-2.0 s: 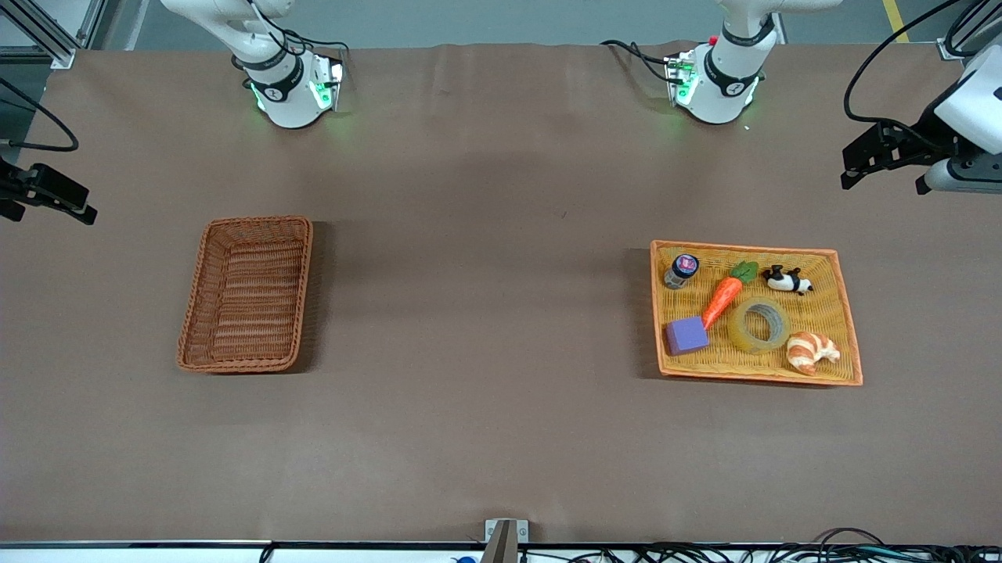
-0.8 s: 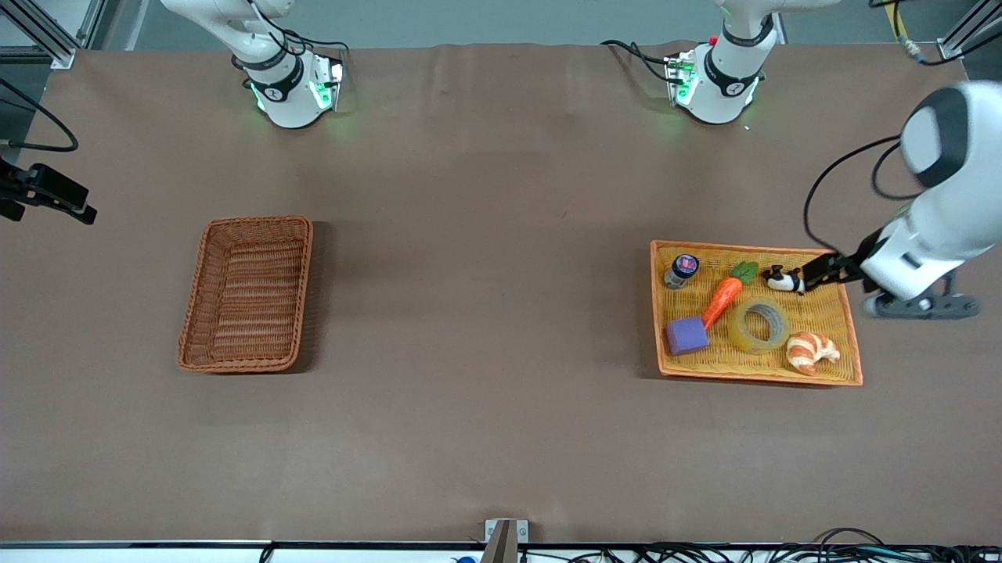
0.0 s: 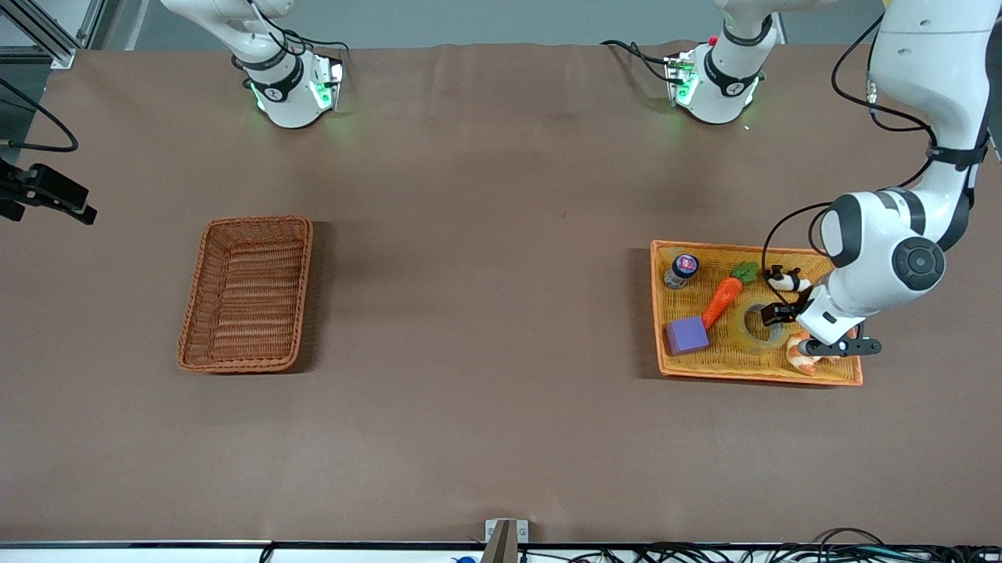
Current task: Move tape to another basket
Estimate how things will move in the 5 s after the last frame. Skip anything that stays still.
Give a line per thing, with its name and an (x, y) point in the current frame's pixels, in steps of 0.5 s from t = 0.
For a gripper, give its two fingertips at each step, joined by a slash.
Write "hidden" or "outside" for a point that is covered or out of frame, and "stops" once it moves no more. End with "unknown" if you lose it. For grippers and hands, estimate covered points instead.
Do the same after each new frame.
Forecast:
yellow tape roll: (758, 325) (757, 325) (740, 323) (661, 315) (563, 305) (473, 295) stops
robot's left gripper: (766, 322)/(801, 321) (770, 325)/(781, 325) (778, 329)/(789, 329) (633, 300)/(644, 300) (510, 290)/(519, 290) (482, 290)/(498, 289) (522, 329)/(569, 319) (723, 341)/(783, 326) (854, 265)/(921, 259) (852, 202)/(918, 201) (833, 194)/(899, 196)
robot's right gripper: (24, 215)/(91, 218) (24, 215)/(91, 218) (24, 215)/(91, 218) (21, 215)/(88, 218) (20, 215)/(87, 218) (19, 215)/(85, 219) (54, 221)/(118, 221) (216, 268)/(270, 262) (376, 297)/(420, 293) (419, 301)/(460, 298) (419, 299)/(461, 298)

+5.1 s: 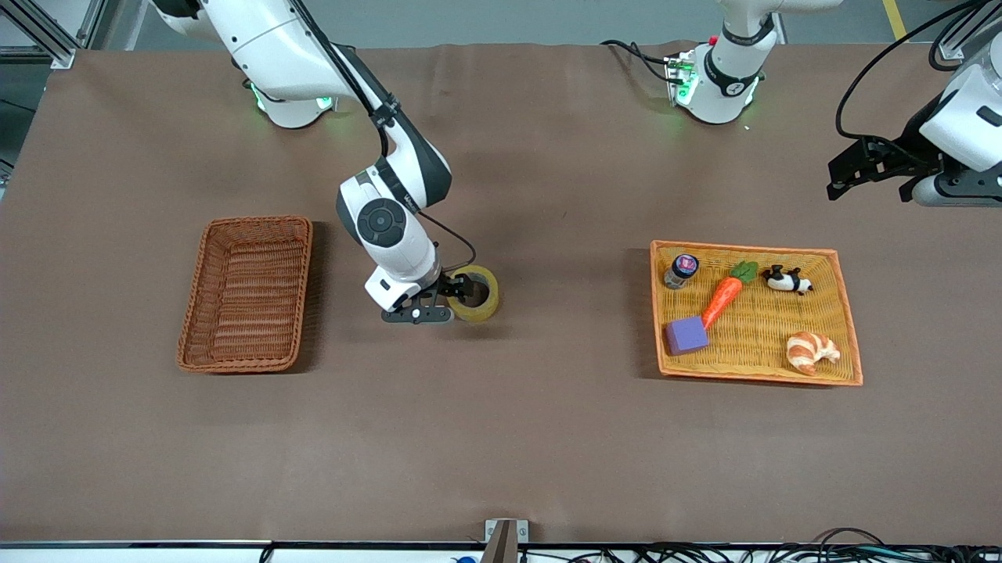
yellow tape roll: (473, 292) (473, 292) (473, 292) (473, 293) (465, 300) (386, 308) (251, 305) (222, 289) (241, 284) (250, 284) (254, 286)
robot's left gripper: (833, 194)/(899, 196) (833, 199)/(899, 201) (829, 208)/(894, 209) (831, 210)/(897, 211) (839, 210)/(905, 211) (851, 211)/(919, 210) (848, 210)/(916, 210) stops
robot's right gripper: (420, 299)/(461, 298) (420, 298)/(460, 297) (429, 299)/(468, 297) (435, 302)/(465, 300) (446, 304)/(454, 304) (373, 309)/(383, 309) (194, 311)/(204, 310) (203, 291)/(213, 291) (218, 286)/(228, 285) (226, 288)/(237, 287) (196, 292)/(237, 288)

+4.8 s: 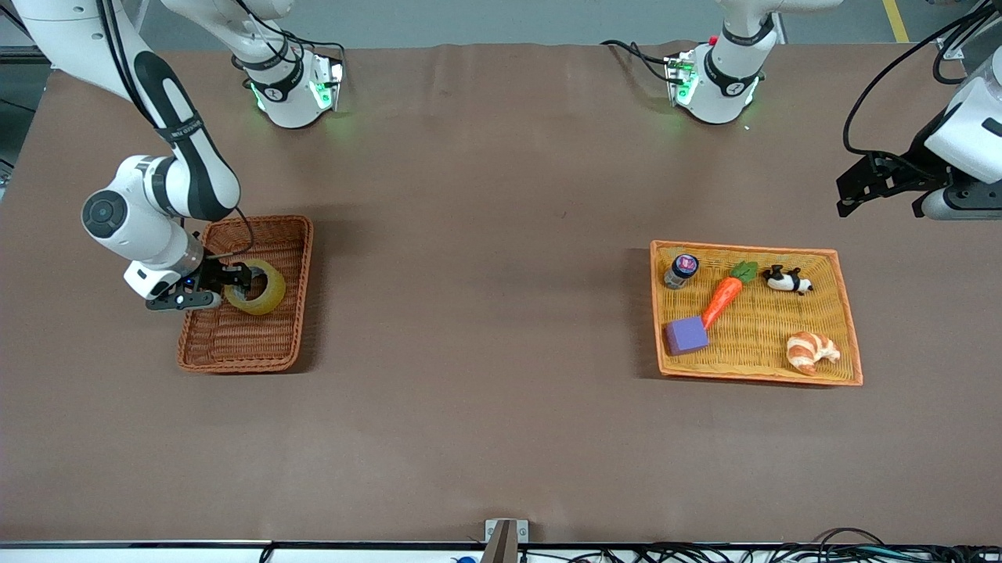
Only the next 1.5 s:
robot's left gripper: (844, 211)/(912, 211) (838, 210)/(907, 211) (832, 209)/(900, 211) (823, 206)/(893, 209)
robot's right gripper: (218, 289)/(245, 286) (135, 278)/(185, 274) (24, 227)/(89, 231) (20, 209)/(86, 215)

